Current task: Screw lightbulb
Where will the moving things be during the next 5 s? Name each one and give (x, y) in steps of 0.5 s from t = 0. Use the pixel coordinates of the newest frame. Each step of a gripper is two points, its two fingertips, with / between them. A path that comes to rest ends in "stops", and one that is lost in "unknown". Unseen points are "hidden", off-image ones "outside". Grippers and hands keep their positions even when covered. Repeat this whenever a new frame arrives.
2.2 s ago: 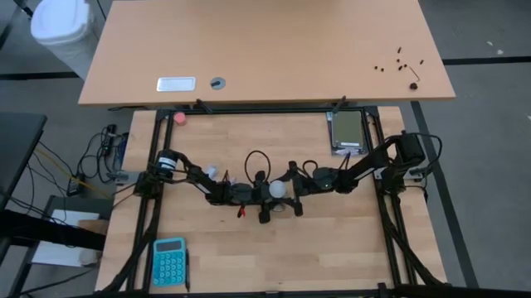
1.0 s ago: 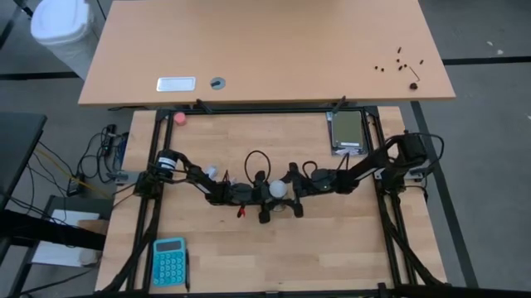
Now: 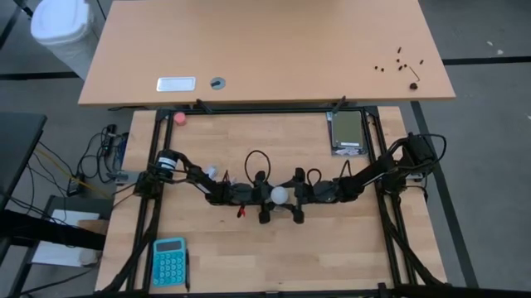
white lightbulb: (280, 195) (279, 194) (277, 193) (278, 189) stops
robot's left gripper: (283, 192)/(285, 202) (283, 192)/(285, 202) (283, 192)/(285, 202) (282, 188)/(284, 197) (279, 181)/(283, 190) stops
robot's right gripper: (275, 203)/(276, 187) (275, 201)/(275, 189) (273, 200)/(274, 191) (273, 197)/(275, 189) (272, 192)/(275, 184) (270, 192)/(274, 183) (267, 193)/(272, 180) (269, 194)/(272, 181) (273, 194)/(276, 180) stops

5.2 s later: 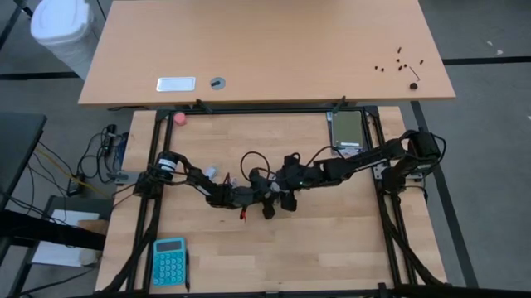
robot's right gripper: (272, 194)/(273, 180) (269, 194)/(270, 180) (269, 194)/(270, 178) (270, 192)/(271, 175) (272, 186)/(273, 168) (285, 185)/(288, 167) (294, 197)/(299, 180) (288, 192)/(297, 179) (285, 188)/(295, 175) (283, 185)/(293, 172) (283, 195)/(290, 180)

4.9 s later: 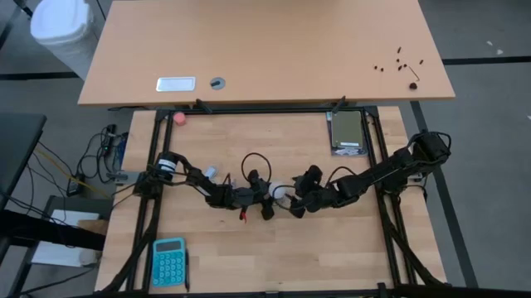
white lightbulb: (277, 190) (278, 191) (279, 191) (278, 186) (279, 185) (280, 185) (282, 192) (282, 195) (282, 199) (283, 203) (283, 204)
round lightbulb socket: (278, 198) (278, 199) (278, 199) (278, 199) (278, 199) (278, 199) (278, 204) (279, 207) (278, 210) (278, 214) (278, 215)
robot's left gripper: (279, 184)/(283, 194) (280, 186)/(283, 196) (280, 186)/(283, 196) (280, 186)/(284, 196) (280, 186)/(284, 195) (280, 186)/(284, 195) (281, 190)/(284, 200) (283, 194)/(285, 204) (285, 200)/(285, 211) stops
robot's right gripper: (285, 193)/(293, 179) (280, 201)/(286, 185) (278, 200)/(283, 185) (275, 193)/(279, 177) (272, 193)/(275, 177) (267, 192)/(268, 175) (299, 202)/(299, 185) (292, 209)/(292, 192) (280, 208)/(279, 191) (274, 214)/(271, 198) (274, 213)/(272, 198)

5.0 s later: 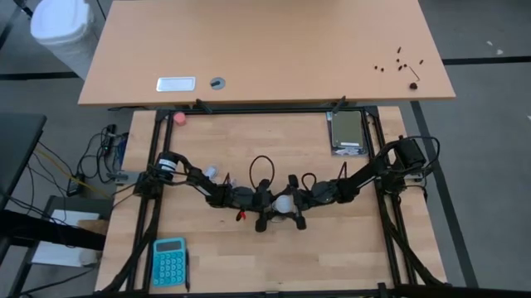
white lightbulb: (283, 204) (280, 203) (278, 202) (278, 201) (277, 200) (277, 199) (277, 198) stops
robot's left gripper: (285, 203)/(284, 214) (285, 201)/(285, 212) (284, 201)/(285, 212) (285, 199)/(285, 210) (285, 198)/(285, 210) (280, 196)/(281, 211) (275, 193)/(275, 208) stops
robot's right gripper: (274, 214)/(272, 198) (273, 210)/(272, 200) (270, 211)/(269, 202) (270, 211)/(269, 201) (270, 210)/(270, 200) (271, 209)/(271, 199) (271, 207)/(271, 197) stops

